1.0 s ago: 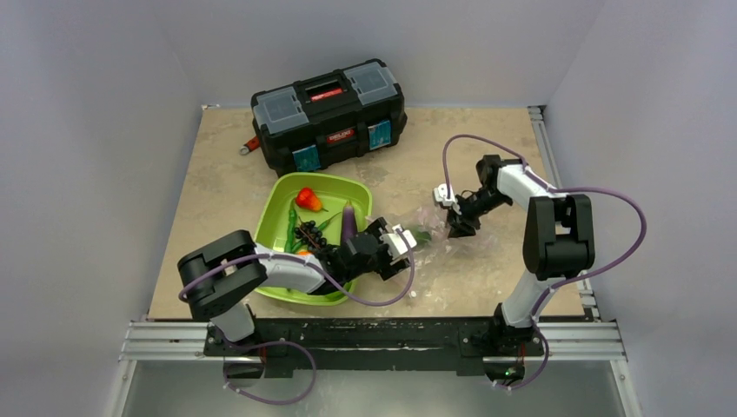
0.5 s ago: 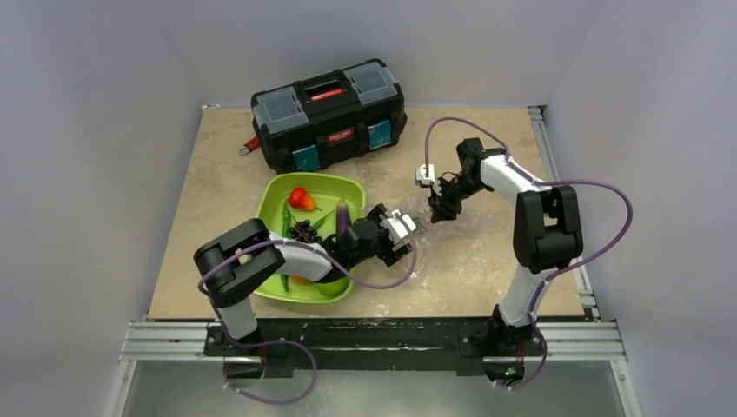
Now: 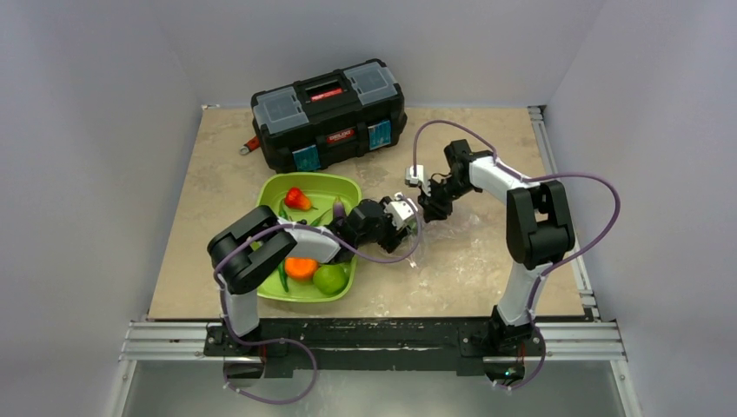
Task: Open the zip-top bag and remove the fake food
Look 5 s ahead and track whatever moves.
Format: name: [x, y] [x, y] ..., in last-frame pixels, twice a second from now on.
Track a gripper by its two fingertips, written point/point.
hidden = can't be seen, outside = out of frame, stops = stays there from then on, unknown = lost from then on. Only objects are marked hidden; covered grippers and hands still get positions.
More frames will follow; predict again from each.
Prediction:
clear zip-top bag: [442, 234] [441, 234] [439, 235] [437, 234] [431, 229] [425, 230] [425, 228] [427, 227] [435, 221] [441, 217] [444, 215]
green and orange fake mango: [407, 230] [407, 231] [410, 233] [408, 234] [385, 240] [365, 235] [326, 232] hidden [312, 236] stops
robot's left gripper: [396, 220]/[407, 236] [391, 225]/[401, 241] [391, 228]/[402, 243] [398, 226]/[410, 239] [379, 235]/[392, 247] [351, 230]/[366, 243] [307, 231]/[326, 237] [291, 236]/[316, 236] [284, 225]/[317, 225] [270, 214]/[304, 216] [263, 213]/[297, 218]
robot's right gripper: [422, 222]/[422, 217] [427, 229]/[427, 226] [430, 225]/[430, 222] [429, 215]/[429, 215] [439, 200]/[439, 200] [442, 202]/[442, 202] [449, 203]/[449, 203] [450, 203]/[450, 202] [458, 200]/[459, 198] [475, 196]/[482, 188] [487, 181]/[513, 160]

